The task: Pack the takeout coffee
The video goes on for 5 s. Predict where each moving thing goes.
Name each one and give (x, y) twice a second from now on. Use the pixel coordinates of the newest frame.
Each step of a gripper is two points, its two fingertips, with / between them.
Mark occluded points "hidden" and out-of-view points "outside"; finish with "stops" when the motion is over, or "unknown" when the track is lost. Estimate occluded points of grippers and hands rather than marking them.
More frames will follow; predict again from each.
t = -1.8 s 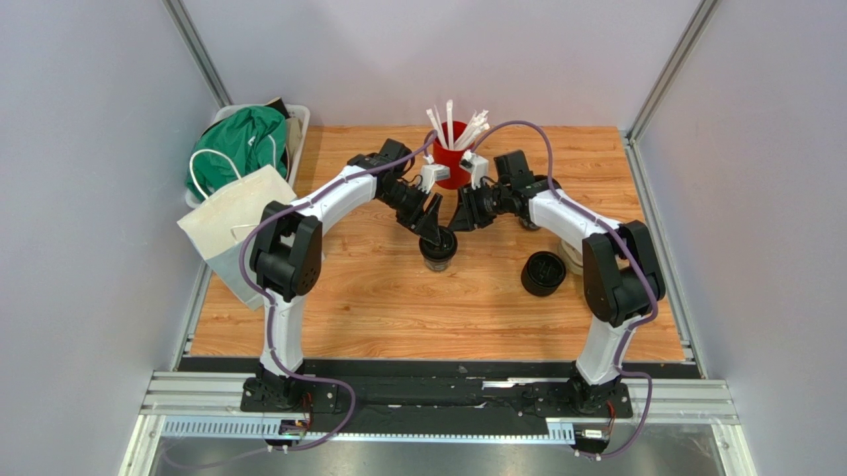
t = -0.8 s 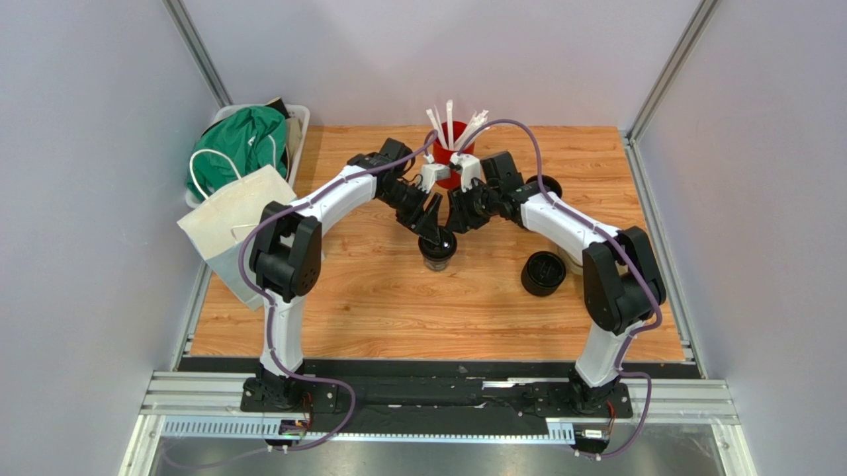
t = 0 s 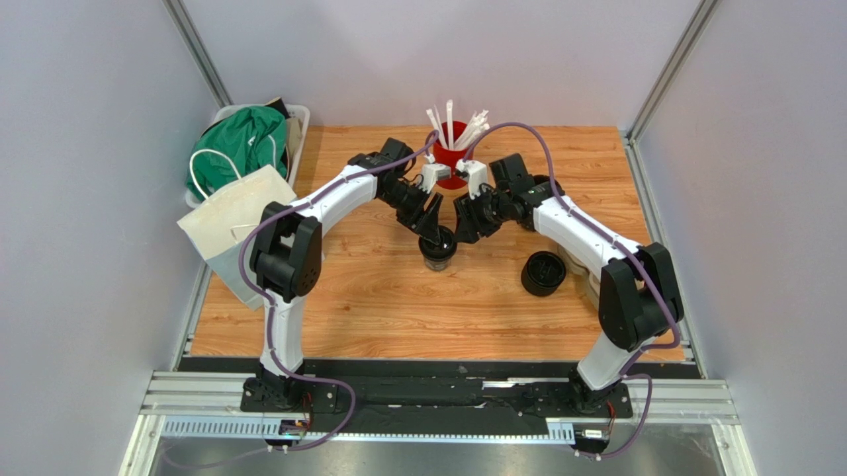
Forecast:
robot's right gripper: (455, 239)/(467, 231) (456, 248)/(468, 240) (458, 255)/(470, 249) (457, 255)/(467, 250) (452, 251)/(462, 247) (451, 250)/(462, 246) (450, 246)/(463, 242) (442, 232)/(455, 231) (437, 239)/(449, 240) stops

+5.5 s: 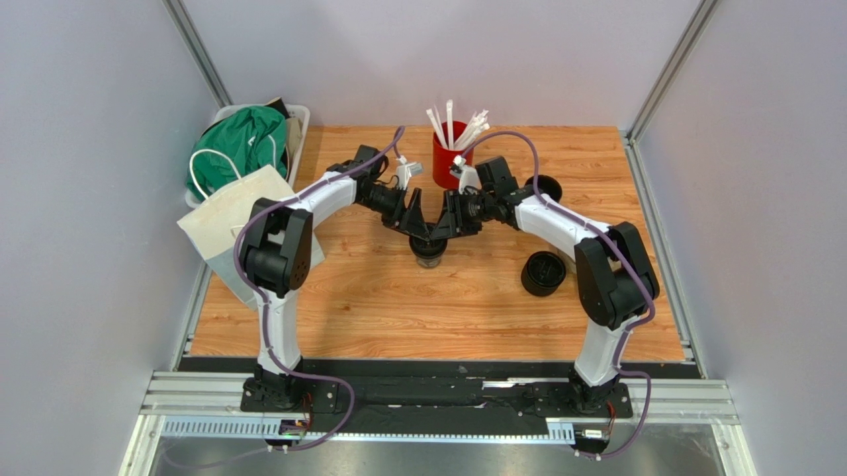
robot's left gripper: (419, 236)/(431, 239) (417, 237)/(428, 237) (421, 226)/(432, 228) (407, 218)/(417, 217) (395, 220)/(407, 221) (393, 220)/(404, 222) (398, 227)/(407, 230) (402, 229)/(409, 231) (404, 230)/(411, 232) (402, 226)/(412, 230) (410, 229)/(415, 233)

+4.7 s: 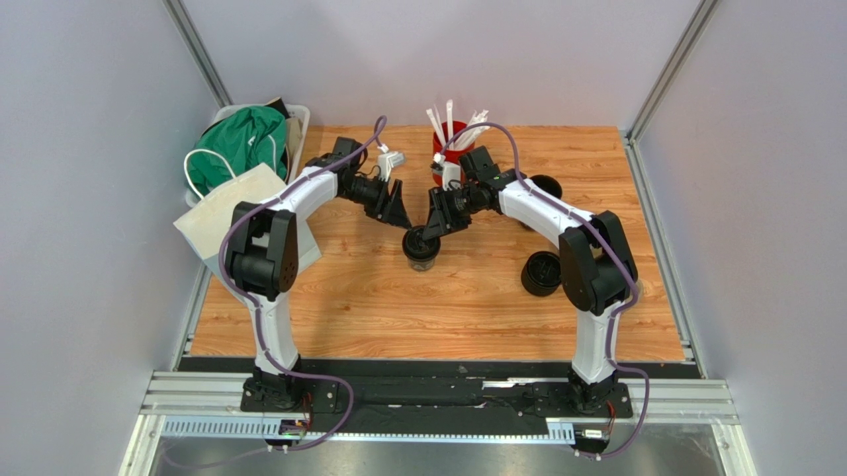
dark coffee cup with black lid: (421, 247) (421, 247) (423, 246) (424, 243) (426, 239) (428, 235) (430, 233) (430, 233) (427, 234) (427, 239) (427, 243)
robot's left gripper: (404, 224)/(413, 228) (409, 233)/(415, 238) (408, 234)/(416, 244) (408, 233)/(419, 250) (410, 227)/(423, 246) (412, 224)/(426, 242) (415, 222)/(430, 242) (410, 223)/(426, 242) (400, 205)/(417, 217) (402, 215)/(418, 223) (404, 214)/(419, 221)
robot's right gripper: (425, 239)/(433, 237) (427, 237)/(435, 236) (428, 235)/(436, 234) (428, 234)/(437, 233) (430, 230)/(439, 229) (431, 226)/(440, 225) (434, 224)/(443, 223) (433, 224)/(442, 223) (430, 225)/(438, 222) stops

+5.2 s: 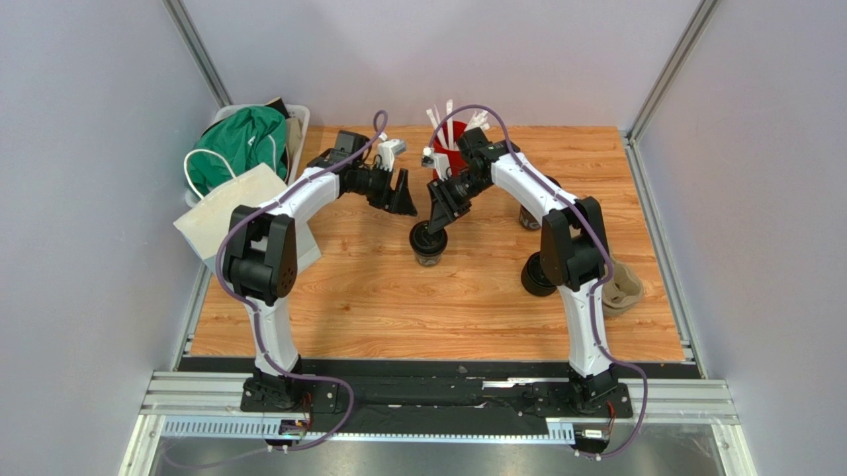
robot's left gripper: (401, 207)/(417, 213) (404, 212)/(418, 218) (408, 219)/(420, 226) (408, 220)/(420, 228) (407, 219)/(421, 228) (406, 207)/(421, 218) (403, 222)/(416, 232) (403, 229)/(416, 240) (405, 237)/(416, 247) (402, 241)/(413, 251) (406, 227)/(418, 237)
robot's right gripper: (431, 233)/(436, 229) (431, 234)/(436, 231) (431, 235)/(436, 231) (432, 234)/(438, 231) (432, 234)/(439, 230) (433, 234)/(439, 230) (434, 232)/(446, 226) (434, 232)/(447, 225) (445, 226)/(455, 220) (455, 243)/(464, 237) (464, 253)/(474, 246)

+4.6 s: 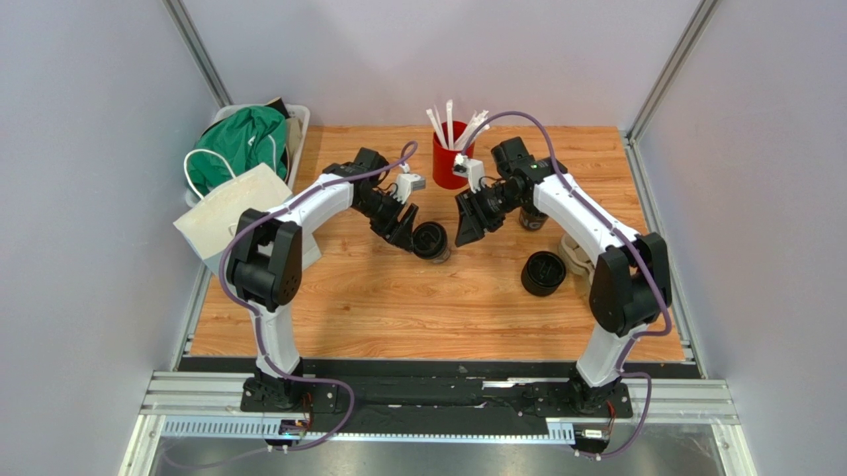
dark coffee cup with black lid: (431, 242) (441, 241) (450, 246) (450, 245) (450, 245) (453, 245) (458, 243) (462, 236) (467, 228) (476, 217) (483, 210)
robot's left gripper: (401, 241)/(413, 251) (408, 223)/(420, 233) (414, 222)/(426, 232) (418, 227)/(430, 236) (420, 231)/(432, 240) (425, 233)/(436, 242) (432, 240)/(442, 249) (443, 228)/(454, 237) (450, 223)/(460, 233) (461, 213)/(472, 223) (464, 212)/(477, 223)
robot's right gripper: (457, 244)/(466, 238) (463, 253)/(473, 246) (461, 254)/(471, 246) (459, 251)/(470, 242) (460, 250)/(472, 241) (466, 251)/(478, 242) (468, 250)/(480, 240) (471, 243)/(484, 233) (476, 234)/(490, 225) (485, 221)/(500, 214) (489, 205)/(504, 198)

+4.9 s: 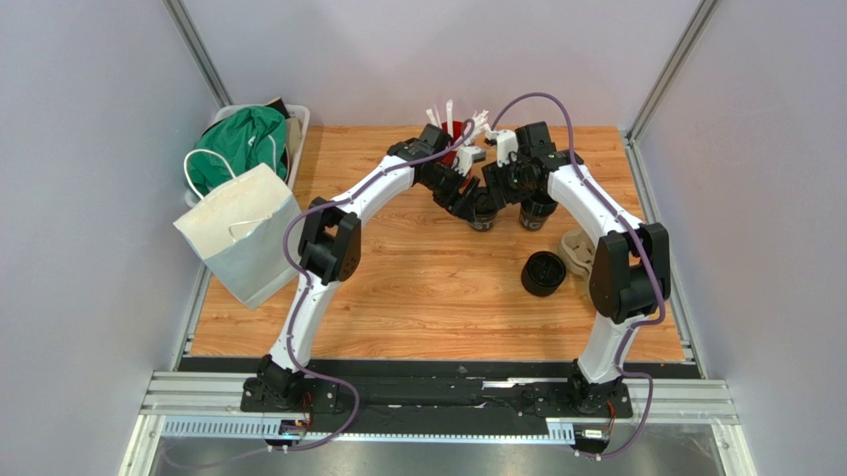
robot's left gripper: (463, 212)/(476, 222) (463, 213)/(477, 224) (437, 210)/(453, 229) (404, 235)/(419, 255) (403, 231)/(417, 252) (404, 235)/(418, 255) (405, 235)/(419, 255) stops
robot's right gripper: (489, 206)/(504, 199) (492, 201)/(508, 194) (574, 213)/(598, 203) (603, 269)/(620, 240) (604, 269)/(617, 241) (598, 281)/(610, 256) (596, 282)/(607, 257) (594, 274)/(609, 255) (584, 267)/(606, 252) (589, 271)/(608, 251) (587, 265)/(595, 254)

